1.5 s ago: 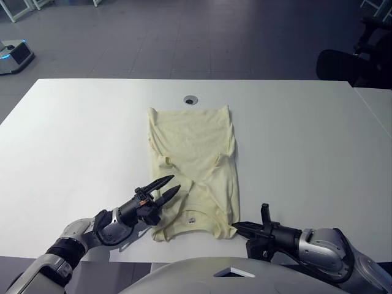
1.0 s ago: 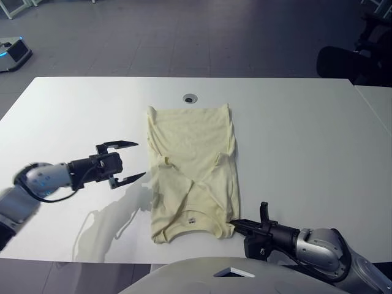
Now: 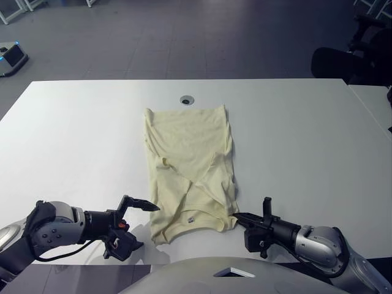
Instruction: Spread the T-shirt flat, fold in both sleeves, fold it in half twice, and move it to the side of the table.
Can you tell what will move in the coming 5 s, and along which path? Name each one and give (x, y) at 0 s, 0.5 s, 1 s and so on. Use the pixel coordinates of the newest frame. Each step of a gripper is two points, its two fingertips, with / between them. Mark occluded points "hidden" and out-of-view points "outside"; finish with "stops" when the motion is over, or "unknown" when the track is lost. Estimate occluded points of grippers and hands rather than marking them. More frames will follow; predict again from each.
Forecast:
pale yellow T-shirt: (190, 172) (191, 172) (191, 173) (193, 182) (189, 194) (185, 185) (184, 162) (183, 160) (182, 157) (183, 157) (186, 158)
left gripper: (160, 209)/(144, 244) (162, 217)/(152, 238) (164, 225)/(160, 232) (164, 239)/(163, 241) (160, 260)/(159, 263) (157, 228)/(157, 231) (159, 159)/(160, 162) (153, 145)/(154, 147) (148, 130)/(148, 132) (153, 134)/(153, 135) (159, 139)/(159, 140)
right gripper: (232, 214)/(235, 217) (234, 216)/(236, 219) (235, 217)/(238, 221) (239, 231)/(242, 235) (245, 247)/(248, 251) (242, 212)/(244, 217) (235, 145)/(235, 151) (225, 129)/(224, 133) (215, 113)/(214, 116) (213, 122)/(213, 124) (216, 132)/(215, 134)

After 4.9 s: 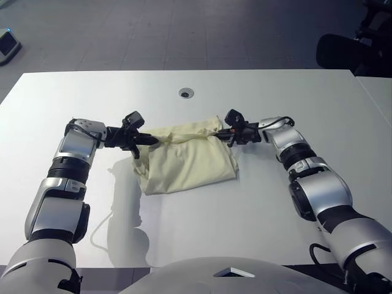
pale yellow T-shirt: (185, 158) (191, 159) (198, 160) (204, 160) (205, 163) (206, 165) (211, 172) (212, 174) (213, 172) (216, 163) (216, 163)
left gripper: (158, 140)/(158, 142) (160, 134)/(160, 136) (163, 129)/(163, 131) (165, 124)/(165, 126) (163, 135)/(166, 151) (161, 146)/(167, 176) (178, 100)/(182, 135) (170, 114)/(173, 148) (174, 121)/(173, 153) (188, 111)/(183, 144) (189, 169)/(187, 210)
right gripper: (214, 133)/(214, 135) (221, 130)/(220, 131) (227, 126)/(226, 128) (233, 123)/(233, 125) (234, 136)/(231, 151) (236, 149)/(230, 178) (215, 137)/(207, 174) (243, 140)/(238, 175) (243, 149)/(242, 184) (231, 143)/(228, 180) (263, 161)/(265, 199)

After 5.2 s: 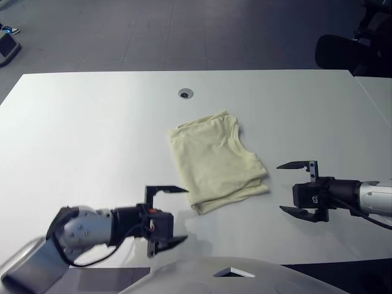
pale yellow T-shirt: (216, 163) (215, 162) (214, 160) (212, 161) (210, 164) (208, 167) (207, 178) (207, 196) (218, 187) (222, 184) (219, 180)
left gripper: (189, 192)/(188, 236) (191, 191)/(190, 219) (193, 191)/(193, 201) (191, 193)/(191, 196) (188, 197)/(187, 199) (184, 201)/(183, 203) (178, 216)/(177, 219) (169, 239)/(170, 242) (175, 200)/(176, 204) (189, 161)/(189, 164) (197, 146)/(197, 149)
right gripper: (276, 168)/(279, 206) (271, 168)/(277, 205) (266, 168)/(275, 204) (259, 174)/(268, 203) (253, 183)/(259, 202) (246, 193)/(250, 201) (246, 208)/(248, 213) (252, 227)/(252, 235) (257, 203)/(251, 216) (264, 164)/(257, 172) (262, 165)/(257, 171)

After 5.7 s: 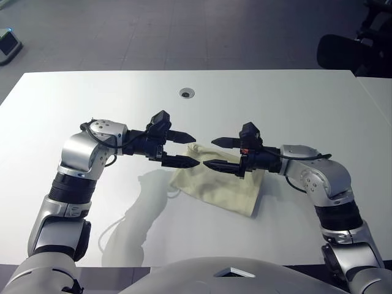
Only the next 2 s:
pale yellow T-shirt: (219, 180) (219, 180) (218, 181) (259, 166) (301, 152)
left gripper: (196, 140)/(200, 163) (203, 151)/(209, 172) (193, 119)/(204, 133) (153, 104)/(180, 111) (114, 88)/(156, 89)
right gripper: (211, 142)/(203, 162) (203, 154)/(197, 179) (208, 161)/(200, 184) (249, 140)/(262, 155) (290, 119)/(323, 125)

